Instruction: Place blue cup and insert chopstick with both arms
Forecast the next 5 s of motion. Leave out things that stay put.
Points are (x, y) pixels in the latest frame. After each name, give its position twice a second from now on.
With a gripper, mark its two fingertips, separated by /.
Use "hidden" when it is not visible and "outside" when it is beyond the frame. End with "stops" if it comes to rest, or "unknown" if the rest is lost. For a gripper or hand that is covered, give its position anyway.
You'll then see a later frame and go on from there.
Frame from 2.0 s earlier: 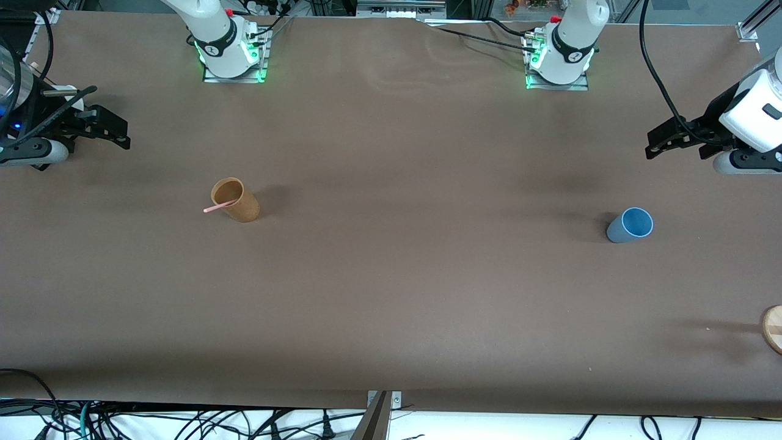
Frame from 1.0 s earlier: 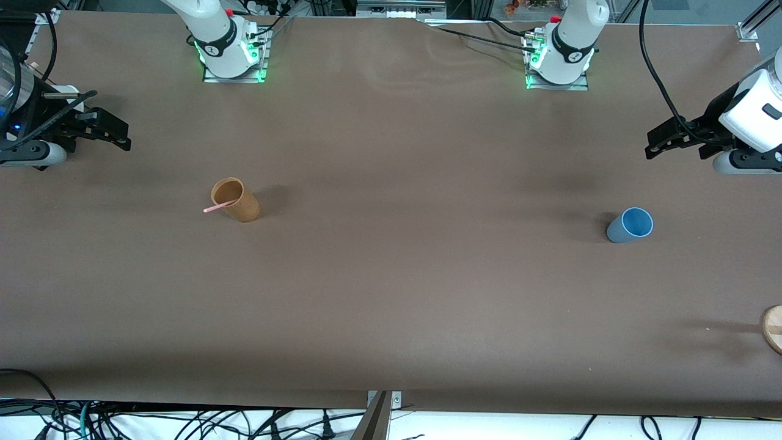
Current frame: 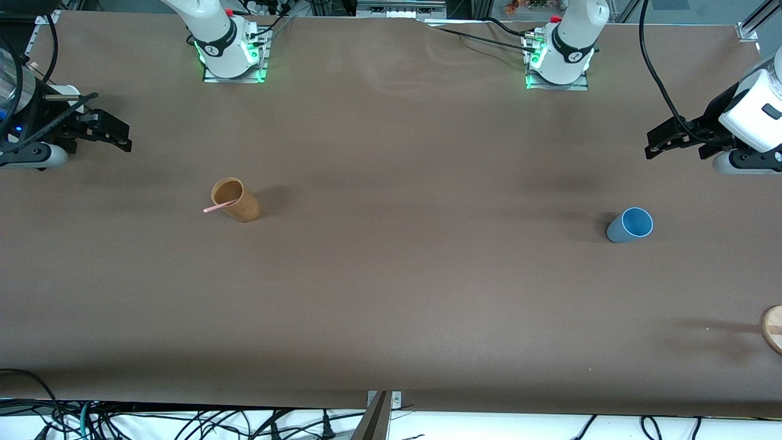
blue cup: (631, 225) (631, 225) (631, 225) (631, 225) (631, 225) (631, 225) (631, 225) (631, 225) (620, 227) (600, 231) (505, 220)
pink chopstick: (225, 205) (225, 205) (225, 205) (225, 205) (225, 205) (225, 205) (225, 205) (225, 205) (223, 205) (220, 205) (189, 183)
robot's left gripper: (649, 153)/(698, 154) (649, 153)/(699, 154) (649, 154)/(698, 154) (623, 174)/(671, 176) (627, 213)/(670, 220) (655, 216)/(694, 223) (637, 213)/(672, 219) (636, 217)/(664, 221) (646, 221)/(649, 221) (620, 231)/(622, 231) (520, 220)/(522, 220)
robot's right gripper: (77, 148)/(127, 147) (80, 151)/(130, 150) (79, 151)/(129, 150) (90, 153)/(139, 150) (129, 168)/(174, 163) (145, 182)/(187, 178) (189, 200)/(225, 196) (203, 206)/(232, 203) (215, 206)/(224, 205) (214, 206)/(217, 206) (181, 187)/(185, 186)

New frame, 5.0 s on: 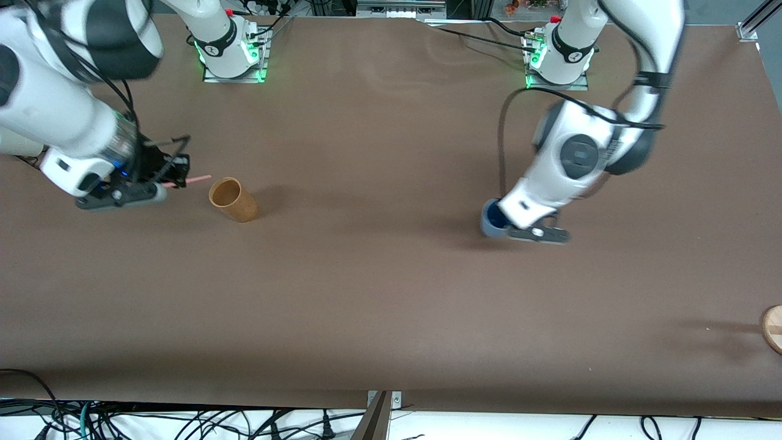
blue cup: (497, 219) (450, 212) (403, 204) (393, 201) stops
pink chopstick: (187, 181) (220, 191) (254, 201) (276, 202) (318, 198) (347, 193) hidden hidden (387, 210) stops
robot's left gripper: (512, 217)/(514, 218) (420, 198)/(422, 198) (406, 199)/(407, 199) (392, 197)/(414, 197) (460, 209)/(498, 216) (580, 212)/(623, 217) (649, 181)/(696, 182) (663, 147)/(711, 149) (637, 134)/(685, 139) (643, 134)/(691, 138) (653, 138)/(701, 141)
robot's right gripper: (178, 184)/(181, 183) (201, 182)/(205, 182) (258, 200)/(262, 199) (275, 200)/(279, 200) (324, 200)/(328, 200) (378, 199)/(381, 200) (388, 198)/(392, 199) (382, 197)/(387, 199) (344, 195)/(376, 202) (227, 199)/(273, 204) (113, 167)/(161, 166)

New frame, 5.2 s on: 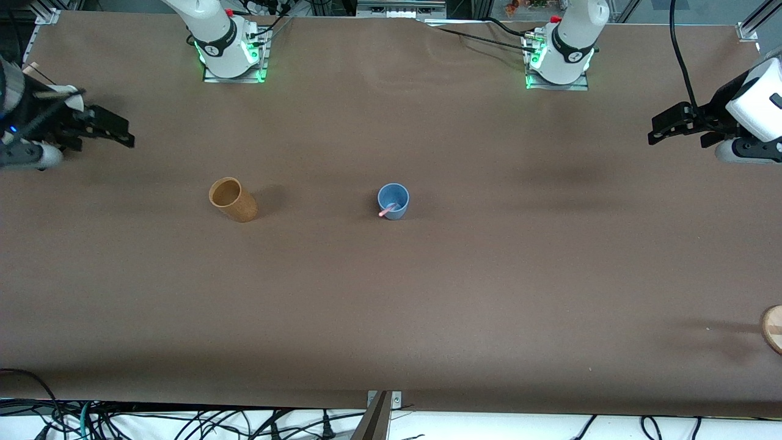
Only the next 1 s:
robot's right gripper: (84, 146)/(132, 144) (78, 125)/(128, 122) (78, 129)/(128, 126)

